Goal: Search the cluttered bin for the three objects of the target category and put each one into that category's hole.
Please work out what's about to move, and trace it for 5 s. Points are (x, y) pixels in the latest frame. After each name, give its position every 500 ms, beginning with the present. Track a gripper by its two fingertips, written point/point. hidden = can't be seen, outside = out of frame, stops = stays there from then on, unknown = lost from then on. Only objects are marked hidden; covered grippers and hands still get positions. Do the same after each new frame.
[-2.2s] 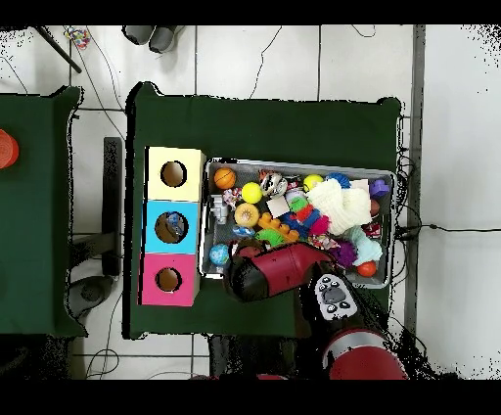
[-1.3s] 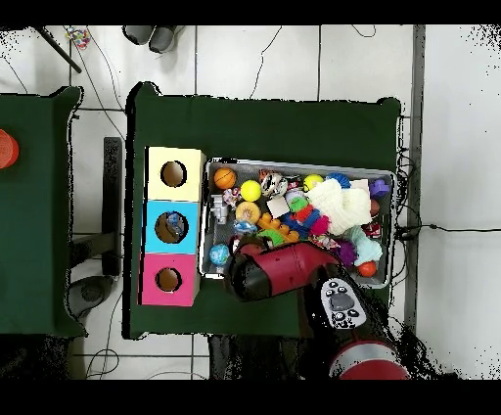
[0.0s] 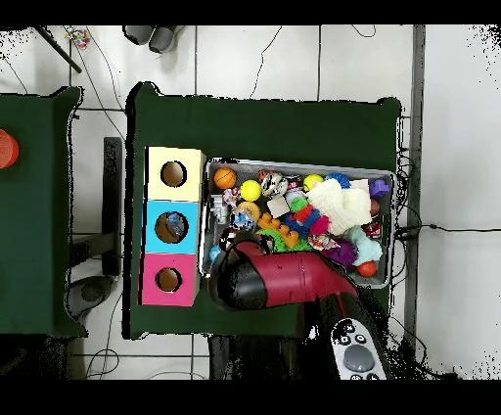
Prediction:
blue patterned crumpled cloth: (243, 222) (236, 225) (223, 219) (219, 214) (214, 218) (203, 221) (194, 220) (192, 215) (188, 218) stops
gripper: (252, 229)/(252, 229) (246, 231)/(246, 231) (232, 227)/(232, 227) (228, 221)/(228, 221) (223, 225)/(223, 225) (210, 231)/(210, 231) (204, 229)/(204, 229) (202, 223)/(202, 223) (198, 225)/(198, 225) (201, 228)/(201, 228) (200, 230)/(200, 230)

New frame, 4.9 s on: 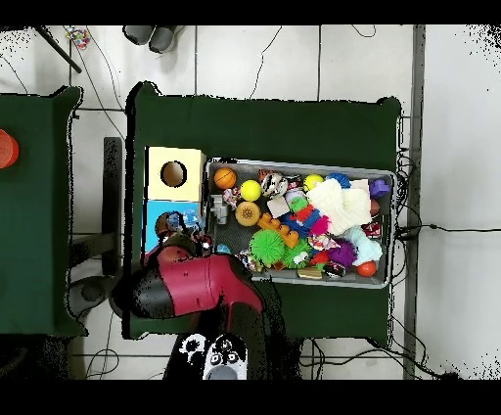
blue patterned crumpled cloth: (186, 220) (177, 228) (161, 233) (164, 233) (186, 228) (183, 231) (176, 236) (175, 234) (177, 226) hidden hidden
gripper: (200, 230)/(200, 230) (187, 238)/(187, 238) (170, 241)/(170, 241) (177, 239)/(177, 239) (198, 234)/(198, 234) (188, 237)/(204, 240) (180, 240)/(196, 243) (179, 238)/(195, 241) (183, 225)/(199, 227) (182, 214)/(198, 217) (187, 212)/(203, 216)

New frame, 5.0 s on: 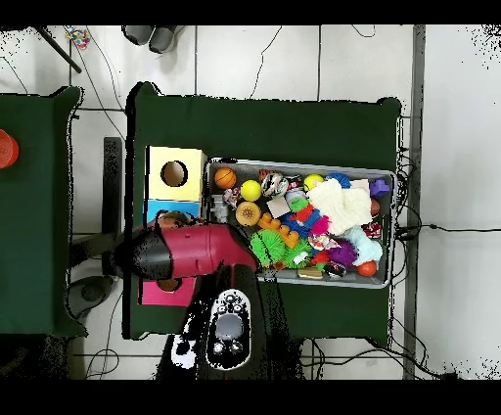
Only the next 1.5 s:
gripper: (186, 212)/(202, 216) (204, 210)/(220, 214) (186, 235)/(203, 237) (181, 253)/(198, 254)

